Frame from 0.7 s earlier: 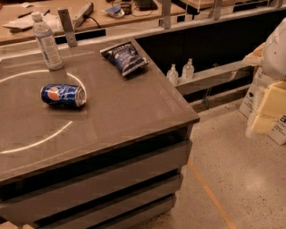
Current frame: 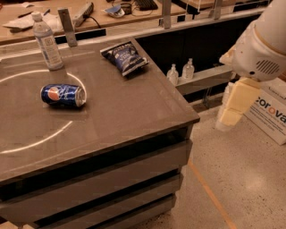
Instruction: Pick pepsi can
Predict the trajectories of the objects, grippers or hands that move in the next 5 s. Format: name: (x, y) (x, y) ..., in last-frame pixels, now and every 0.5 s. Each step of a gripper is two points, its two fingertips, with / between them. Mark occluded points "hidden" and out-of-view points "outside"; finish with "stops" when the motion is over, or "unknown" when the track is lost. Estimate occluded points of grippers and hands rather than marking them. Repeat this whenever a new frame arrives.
robot gripper: (222, 128)/(221, 60) (193, 120)/(196, 58) (165, 111)/(171, 56) (146, 106)/(154, 56) (143, 108)/(152, 58) (126, 112)/(134, 63) (105, 115)/(111, 68) (90, 118)/(96, 73) (76, 119)/(84, 75) (65, 115)/(75, 75) (61, 108)/(69, 79)

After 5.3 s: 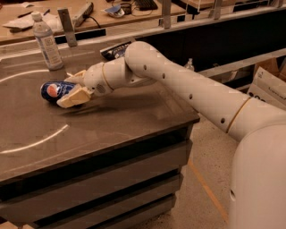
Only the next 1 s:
blue pepsi can: (63, 93) (63, 84) (63, 75)
robot gripper: (59, 103)/(64, 82) (62, 93)/(64, 72) (66, 83)/(63, 62)

